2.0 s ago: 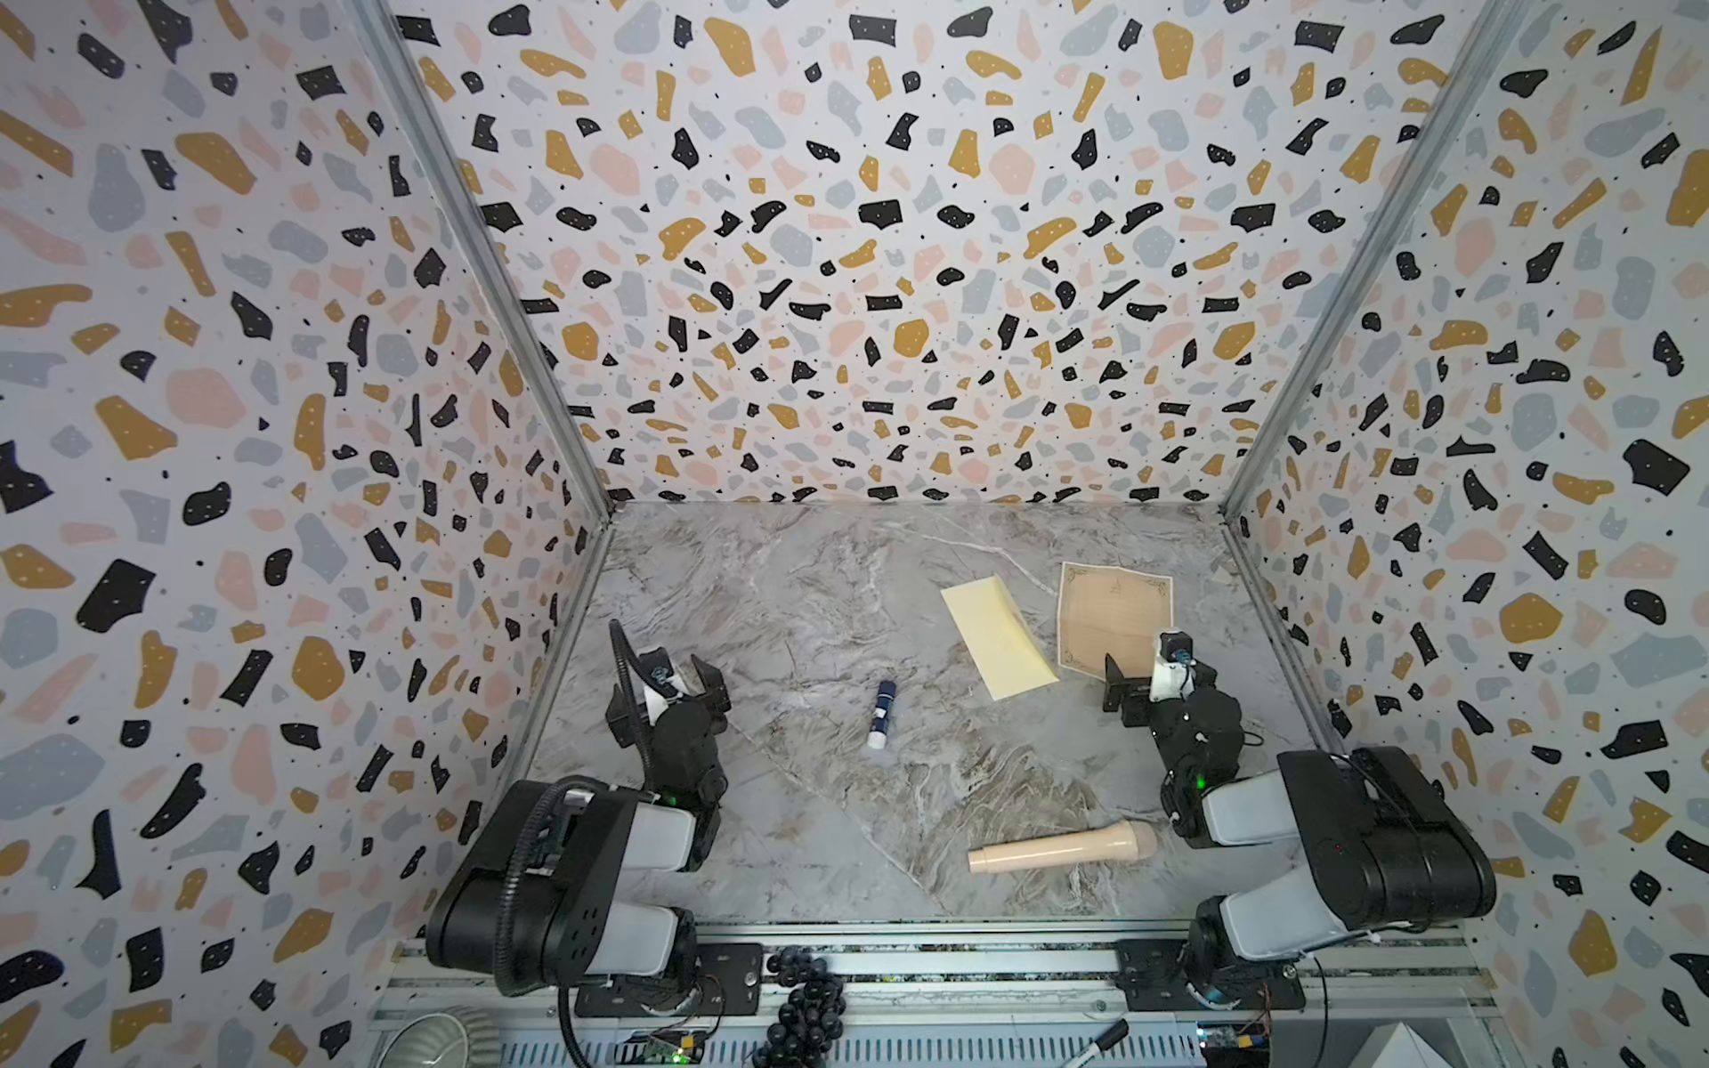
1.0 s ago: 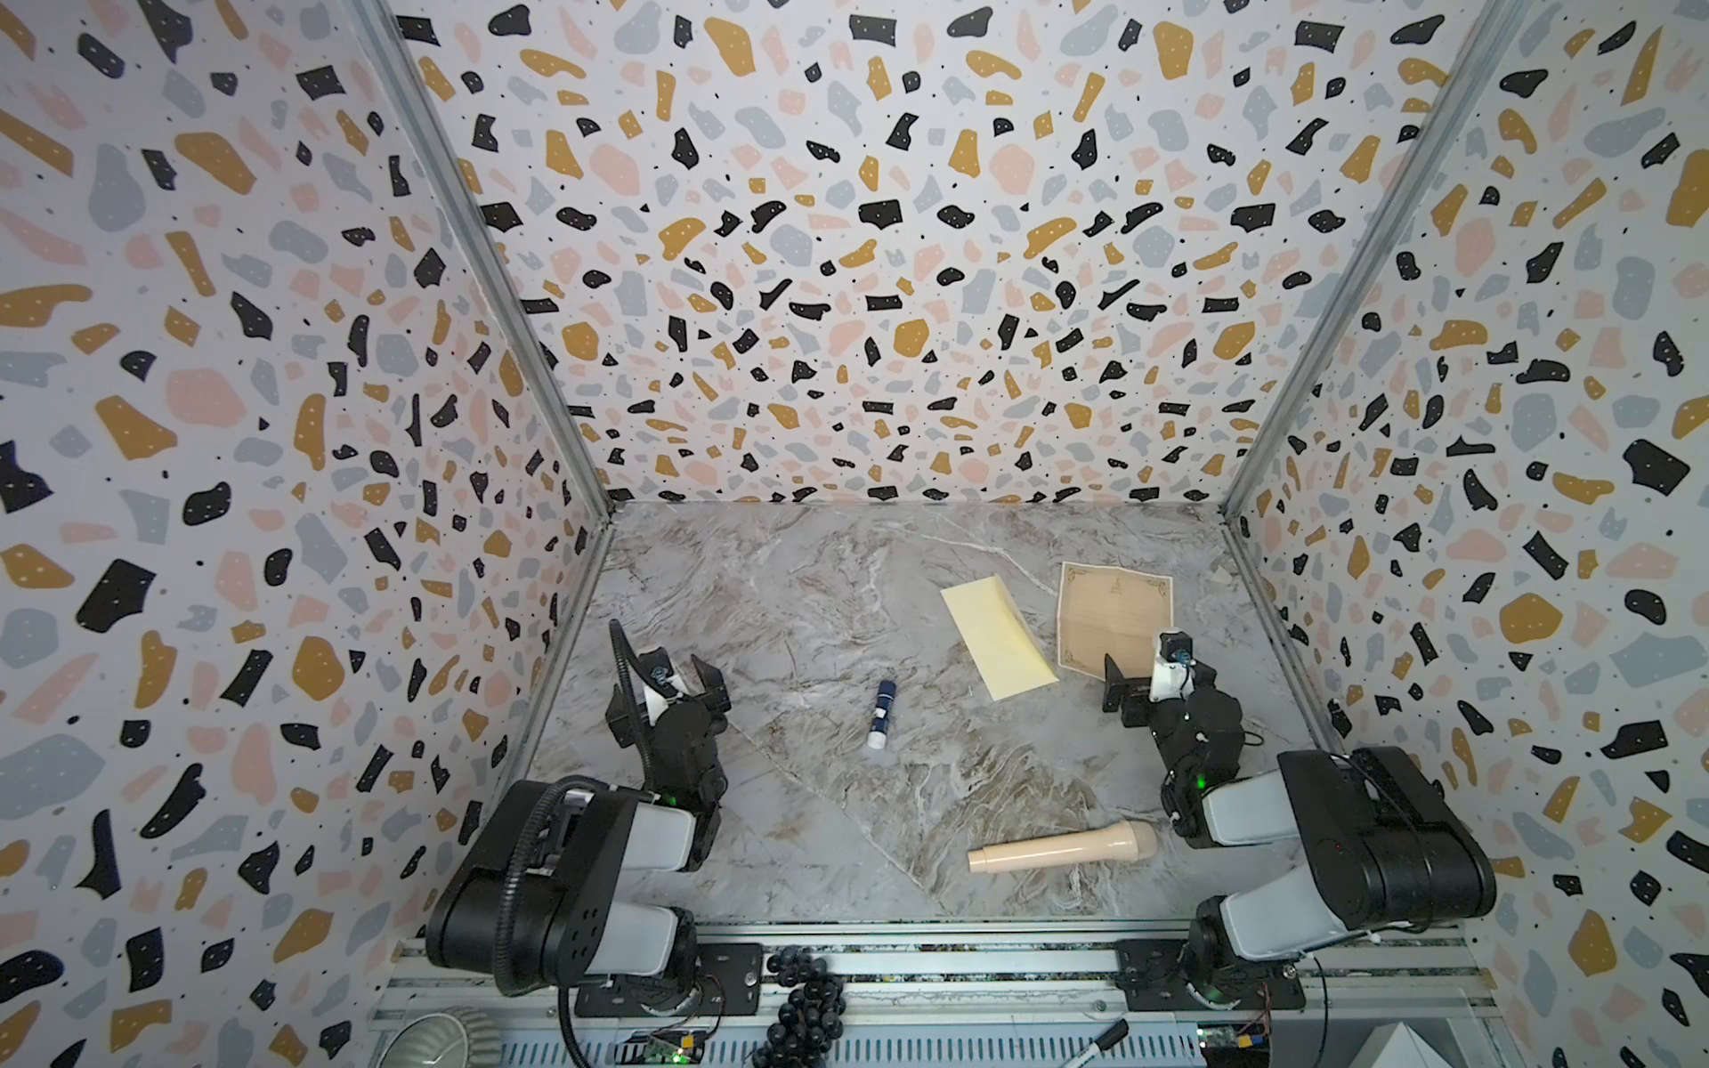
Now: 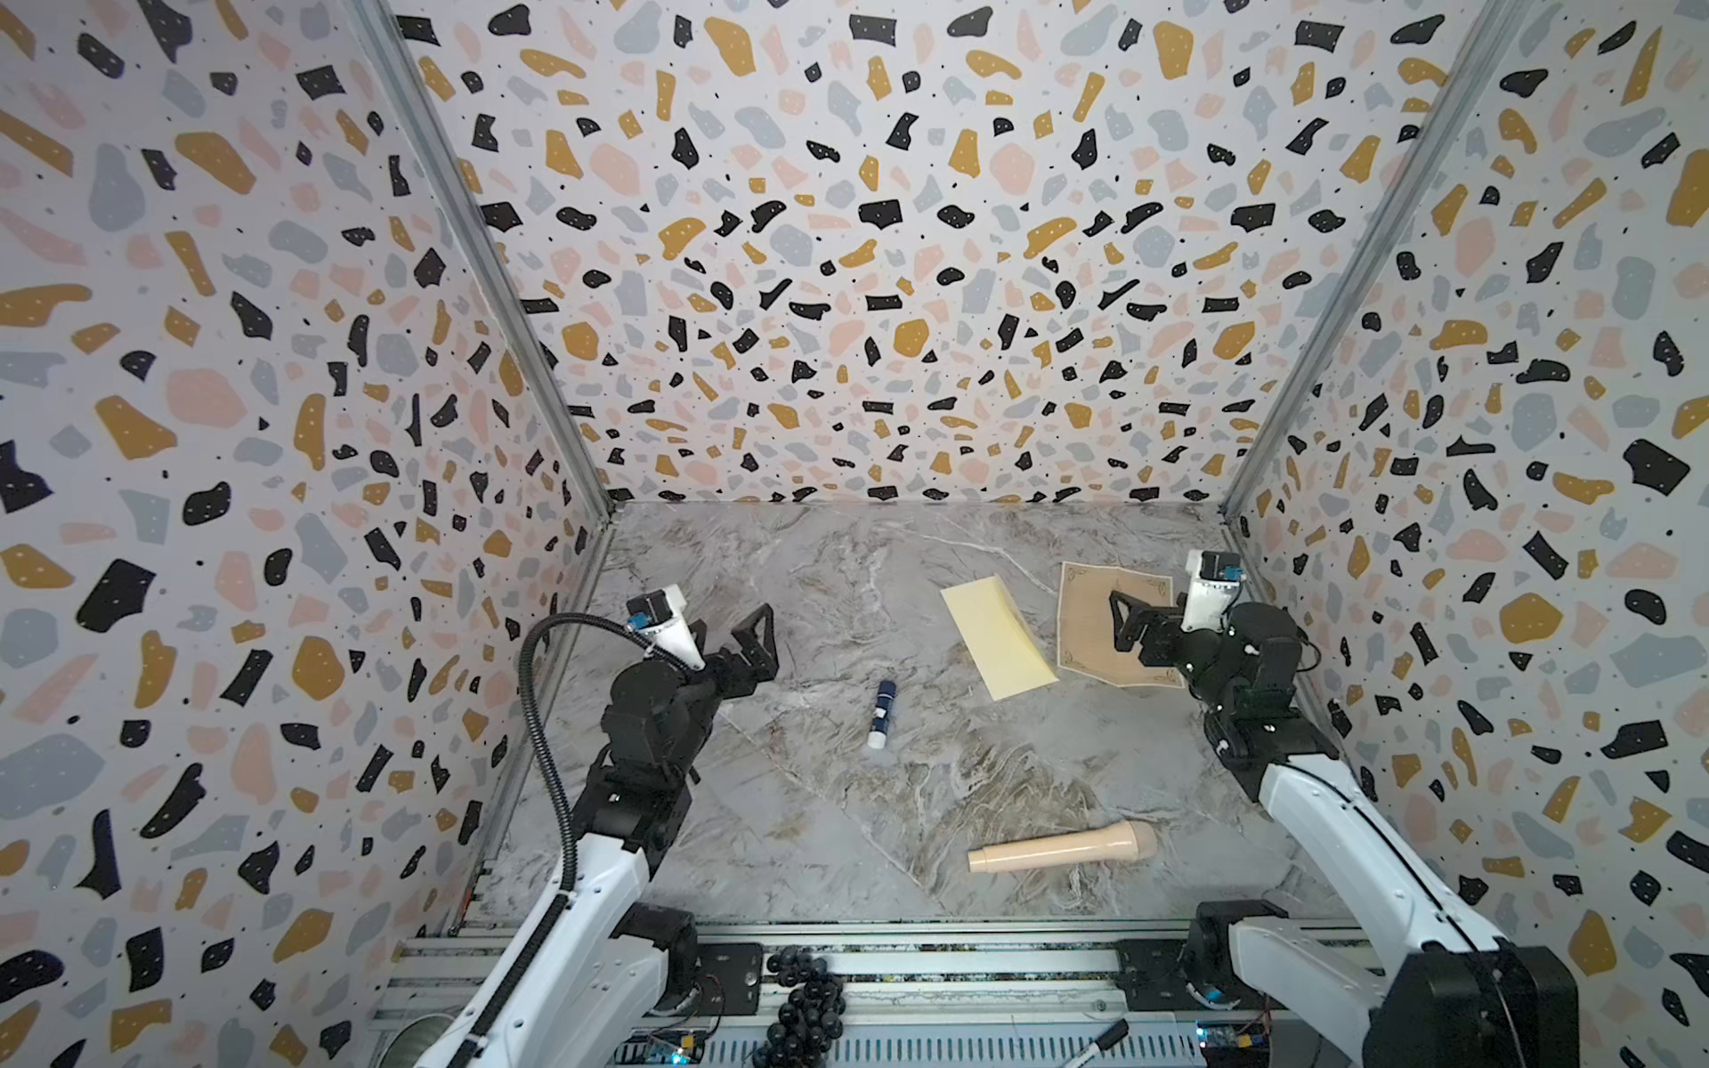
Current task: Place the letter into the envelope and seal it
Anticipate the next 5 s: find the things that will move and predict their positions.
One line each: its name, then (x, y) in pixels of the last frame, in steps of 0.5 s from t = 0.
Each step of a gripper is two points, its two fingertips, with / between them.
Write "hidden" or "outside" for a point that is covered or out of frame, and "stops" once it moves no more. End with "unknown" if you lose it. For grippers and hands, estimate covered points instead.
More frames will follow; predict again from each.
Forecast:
tan letter sheet: (1114, 622) (1114, 622) (1114, 625) (1114, 625) (1110, 585) (1106, 545) (1069, 524) (929, 574) (914, 598) (909, 608) (908, 614)
robot's left gripper: (704, 623)/(765, 610) (730, 624)/(794, 624) (740, 632)/(802, 634) (744, 633)/(805, 636) (747, 628)/(808, 631) (755, 627)/(814, 632) (773, 624)/(828, 634) (763, 611)/(823, 630) (785, 593)/(847, 629) (823, 595)/(883, 627) (865, 620)/(869, 622)
robot's right gripper: (1117, 595)/(1179, 599) (1165, 637)/(1196, 677) (1161, 649)/(1177, 684) (1156, 663)/(1165, 690) (1156, 664)/(1157, 665) (1183, 570)/(1183, 571) (1033, 538)/(1033, 537) (960, 616)/(961, 615) (964, 612)/(964, 611) (959, 621)/(959, 620) (953, 630)/(953, 629)

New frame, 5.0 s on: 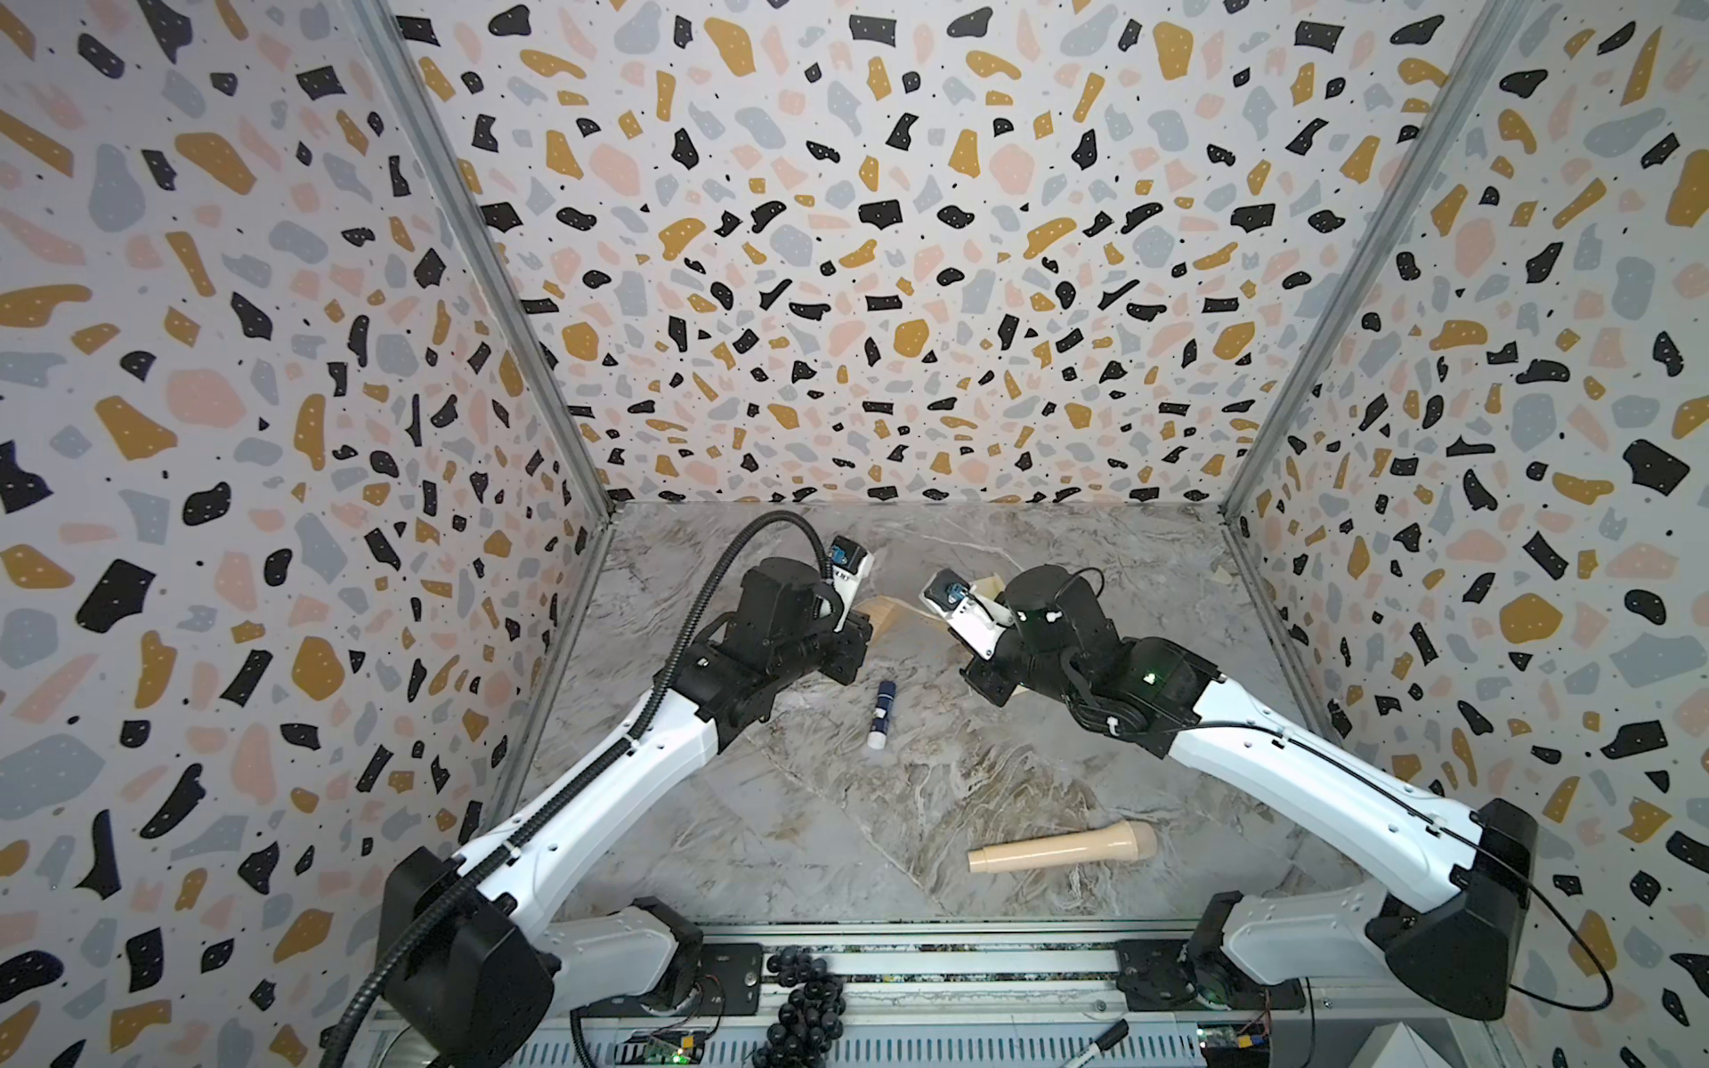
tan letter sheet: (908, 614) (911, 617) (911, 659) (914, 696) (906, 699) (907, 681) (912, 667) (894, 692) (893, 703) (904, 696) (898, 686)
robot's left gripper: (867, 620)/(868, 621) (869, 608)/(869, 609) (899, 638)/(899, 638) (907, 676)/(907, 677) (906, 687)/(906, 687) (900, 667)/(905, 684) (867, 623)/(899, 693) (893, 665)/(904, 704) (900, 688)/(900, 689) (893, 671)/(893, 672) (892, 670)/(892, 670)
robot's right gripper: (953, 630)/(953, 629) (952, 656)/(984, 602) (938, 686)/(960, 604) (929, 678)/(935, 626) (916, 688)/(915, 668) (920, 676)/(920, 674) (943, 655)/(943, 654) (918, 683)/(918, 682) (914, 684)/(914, 683) (937, 679)/(940, 644) (917, 679)/(917, 657)

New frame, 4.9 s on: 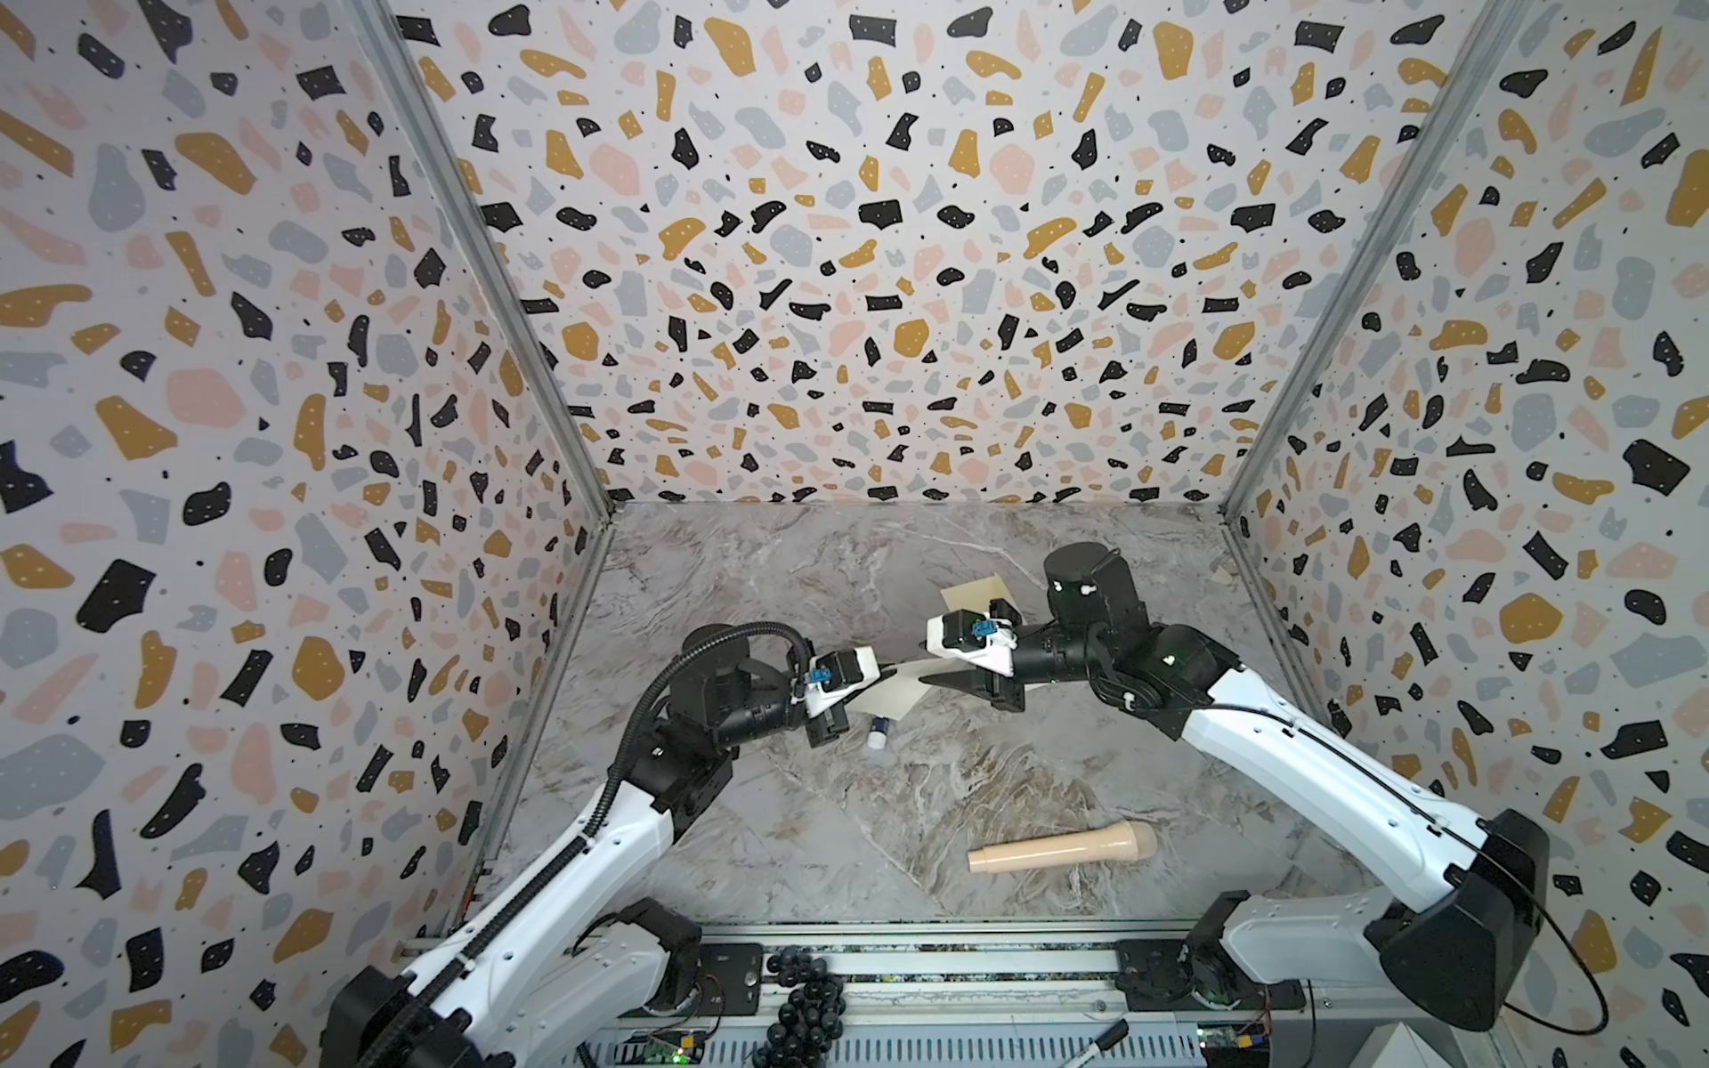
tan letter sheet: (897, 689) (899, 677) (897, 670) (906, 668) (923, 646) (929, 643) (910, 667) (903, 684) stops
robot's left gripper: (893, 670)/(893, 671) (889, 665)/(889, 665) (883, 657)/(884, 657) (878, 650)/(878, 651) (865, 637)/(865, 638) (870, 629)/(894, 688) (876, 647)/(896, 711) (876, 648)/(896, 715) (880, 658)/(896, 711) (890, 690)/(891, 690) (889, 687)/(889, 687)
robot's right gripper: (921, 679)/(921, 649) (917, 674)/(917, 666) (926, 667)/(926, 662) (937, 662)/(937, 659) (949, 666)/(949, 665) (950, 668)/(950, 667) (946, 695)/(946, 694) (942, 702)/(941, 701) (941, 709)/(941, 708) (938, 707)/(938, 706) (945, 694)/(945, 689)

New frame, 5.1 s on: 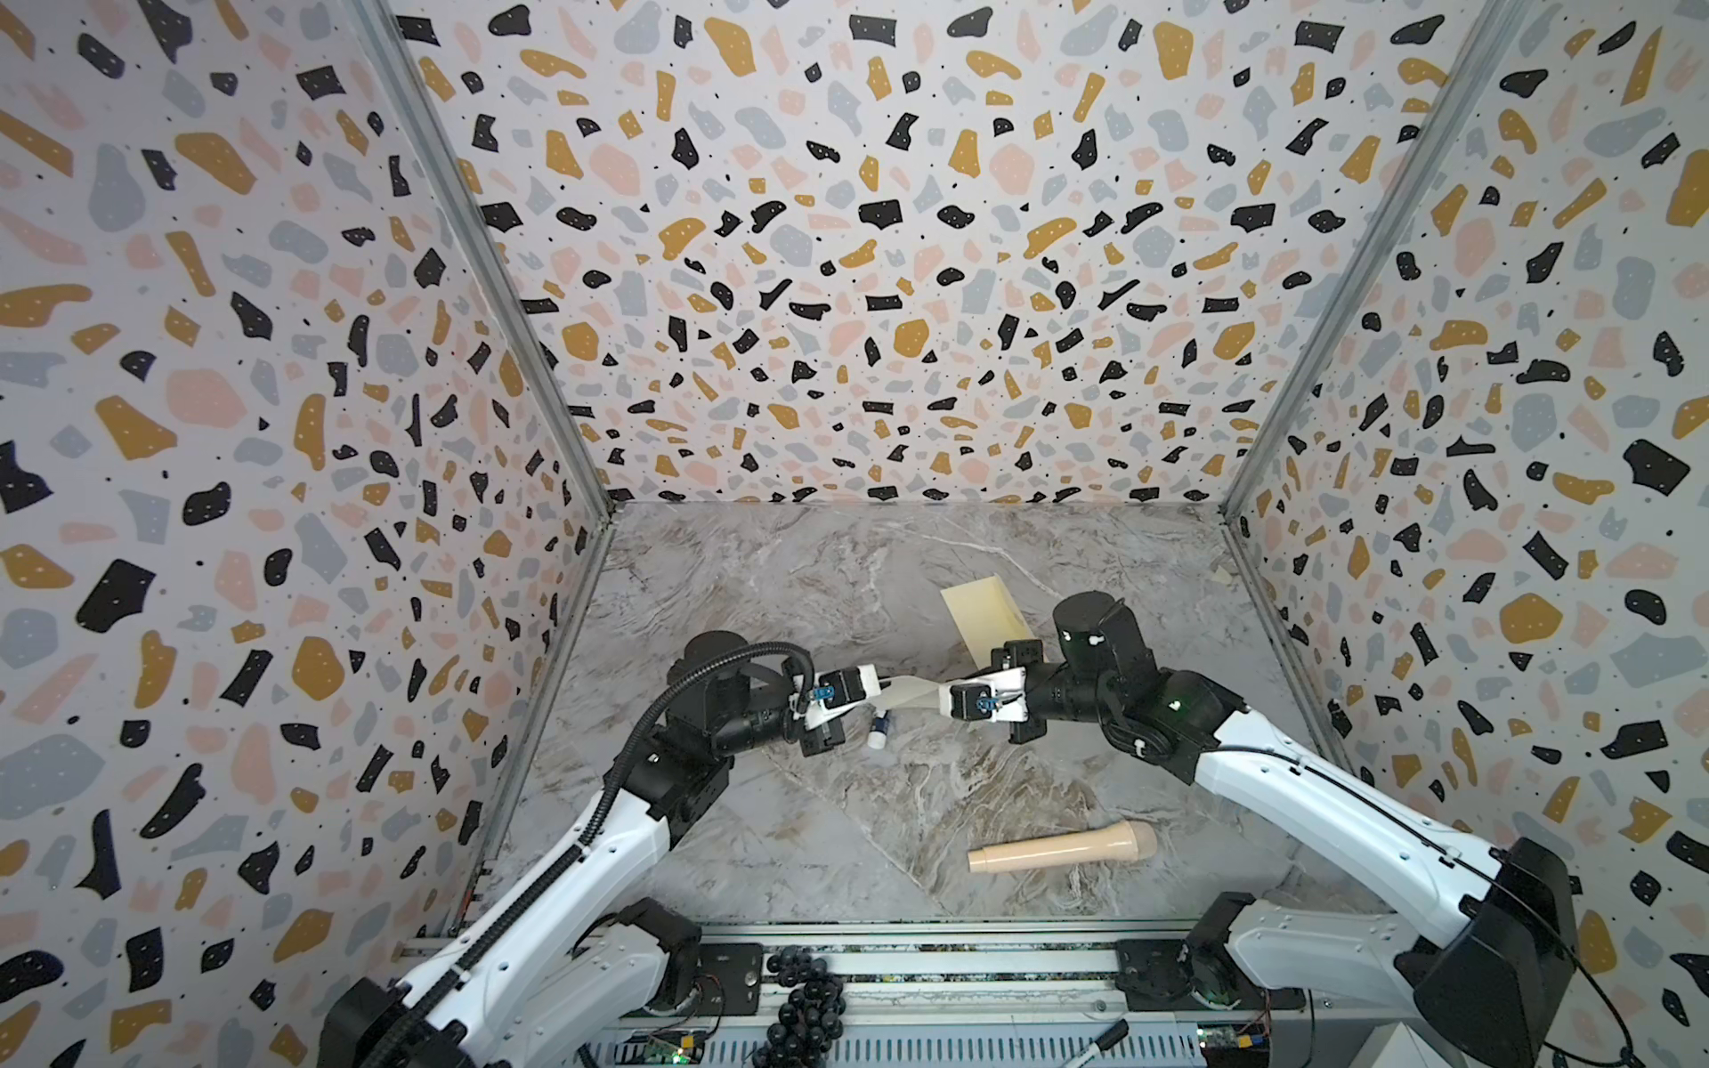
tan letter sheet: (905, 692) (905, 687) (909, 686) (912, 673) (902, 626) (886, 589) (892, 599) (893, 610) (908, 635) (912, 673) (908, 692)
robot's left gripper: (887, 683)/(887, 684) (885, 676)/(886, 677) (885, 675)/(886, 676) (885, 675)/(885, 675) (868, 615)/(869, 616) (874, 600)/(874, 601) (883, 611)/(883, 612) (886, 617)/(887, 618) (872, 602)/(899, 652) (886, 637)/(904, 703) (908, 667)/(913, 702)
robot's right gripper: (950, 691)/(949, 683) (959, 685)/(959, 680) (974, 687)/(974, 680) (988, 686)/(990, 672) (994, 646)/(1027, 583) (956, 609)/(986, 556) (915, 632)/(928, 589) (917, 613)/(920, 604) (933, 634)/(934, 633) (936, 677)/(936, 675) (919, 690)/(919, 689)

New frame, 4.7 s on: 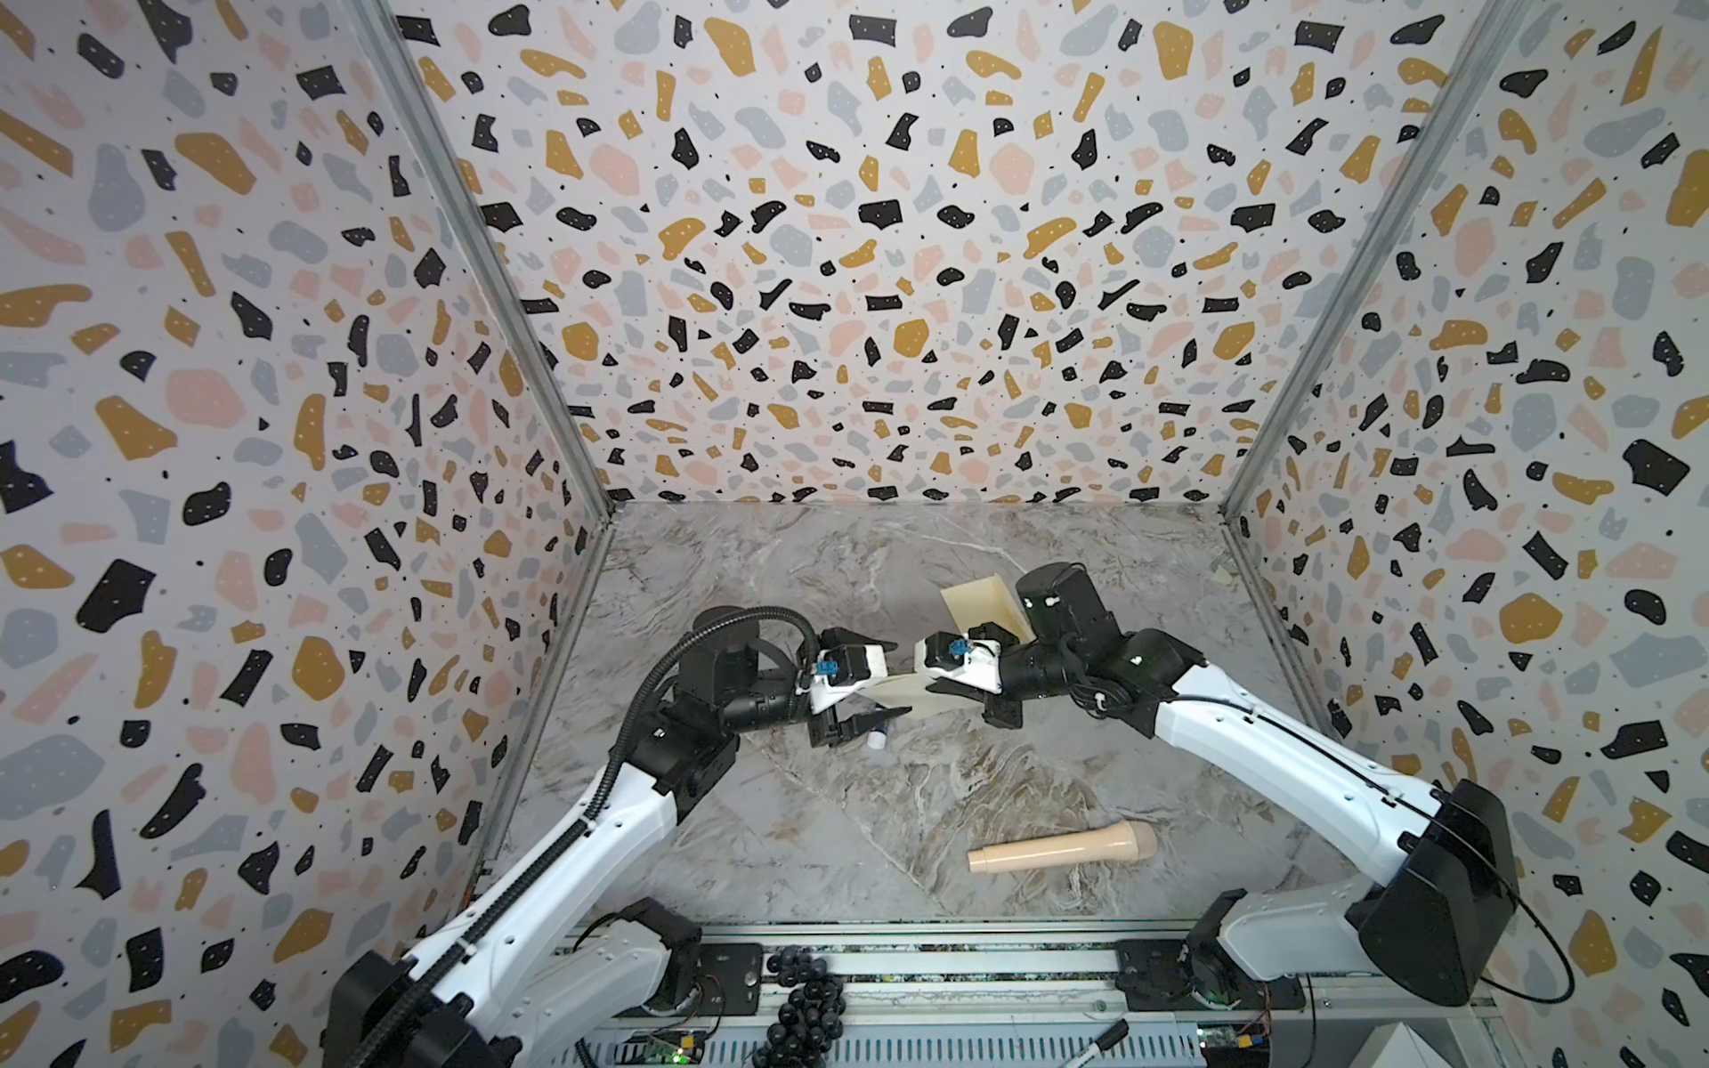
tan letter sheet: (908, 689) (908, 694) (904, 689) (901, 681) (906, 676) (908, 662) (906, 653) (904, 653) stops
robot's left gripper: (896, 651)/(908, 708) (910, 679)/(913, 695) (911, 683)/(911, 684) (908, 673)/(909, 674) (902, 653)/(902, 654) (894, 647)/(895, 648) (890, 643)/(891, 644) (891, 645)/(891, 646) (889, 648)/(890, 649) (884, 644)/(885, 645) (876, 637)/(876, 637)
robot's right gripper: (928, 688)/(928, 687) (915, 694)/(915, 693) (913, 696)/(913, 676) (922, 675)/(922, 671) (937, 686)/(938, 683) (955, 690)/(959, 673) (951, 674)/(960, 632) (919, 656)/(924, 619) (920, 643)/(921, 638) (951, 650)/(951, 647) (970, 623)/(999, 584)

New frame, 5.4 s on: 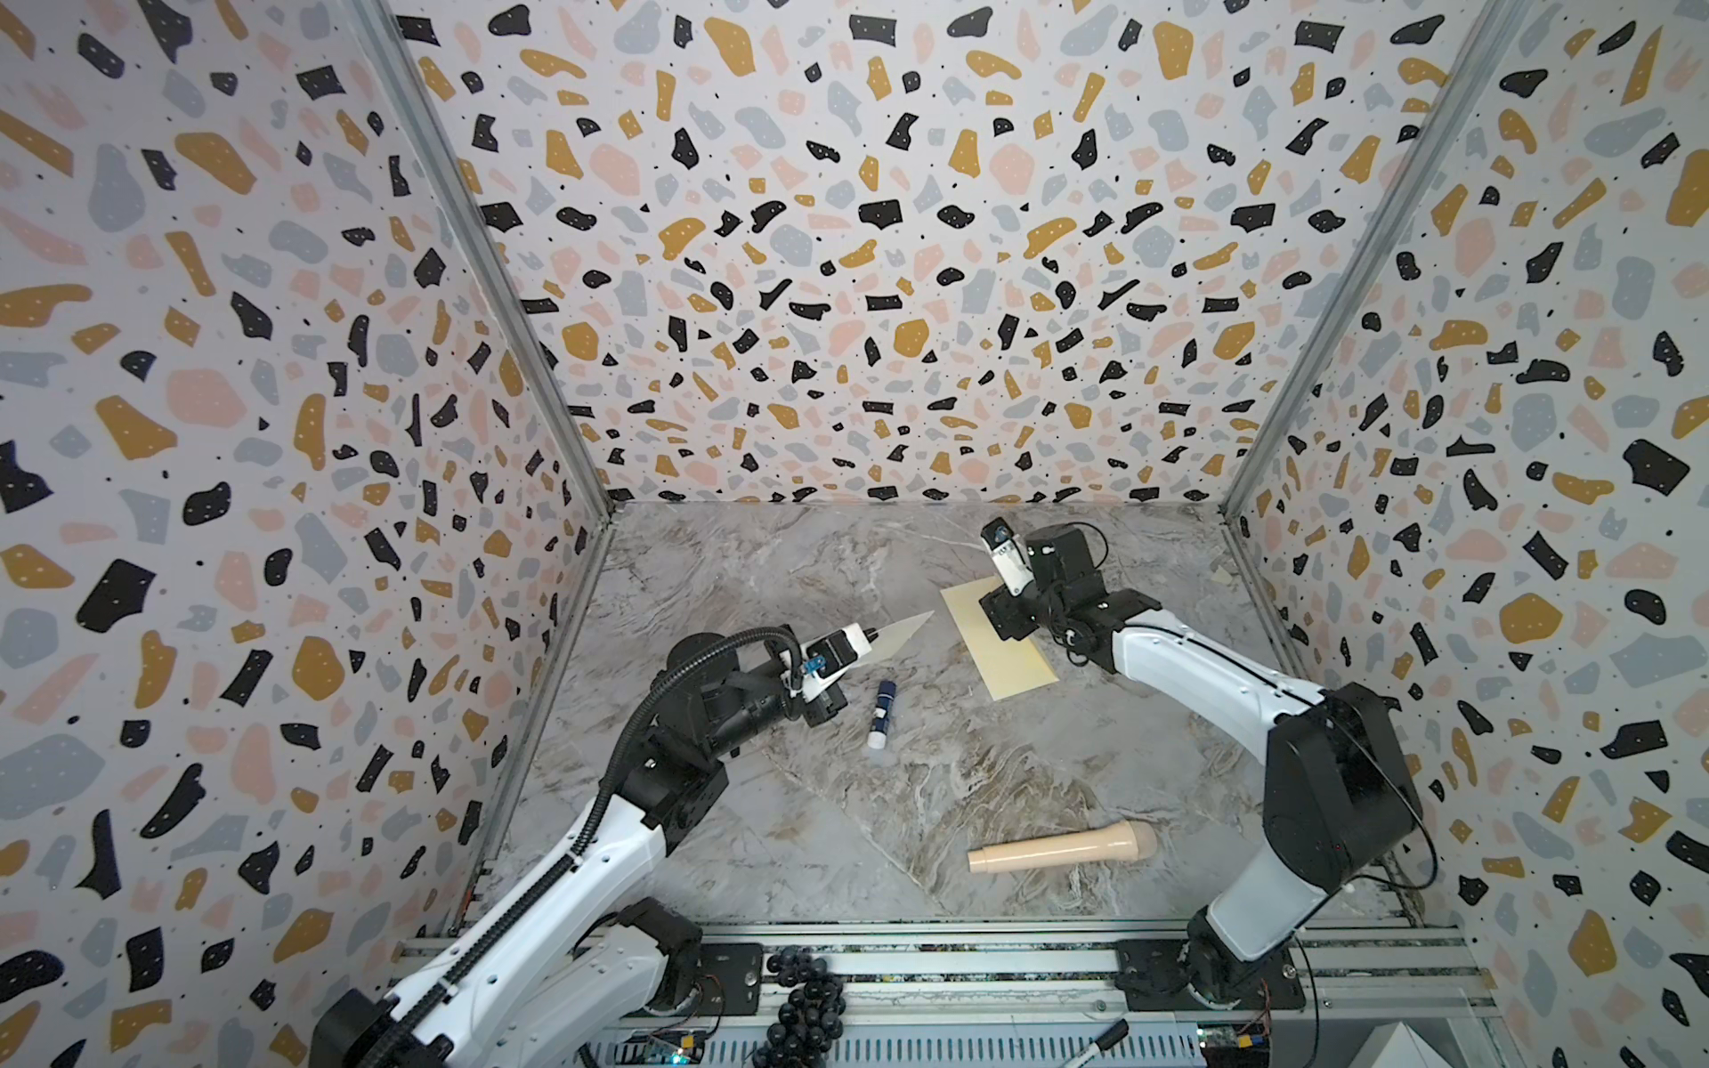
pale yellow envelope: (999, 635) (999, 635) (999, 635) (999, 638) (984, 619) (976, 635) (964, 658) (966, 669) stops
robot's right gripper: (984, 601)/(1027, 572) (992, 627)/(1020, 608) (1012, 633)/(1025, 623) (1017, 627)/(1018, 626) (1008, 603)/(1009, 603) (1015, 616)/(1016, 616) (1000, 637)/(1000, 637) (1005, 654)/(1006, 654) (1005, 669)/(1016, 673) (1008, 672)/(1029, 680) (995, 636)/(1038, 636)

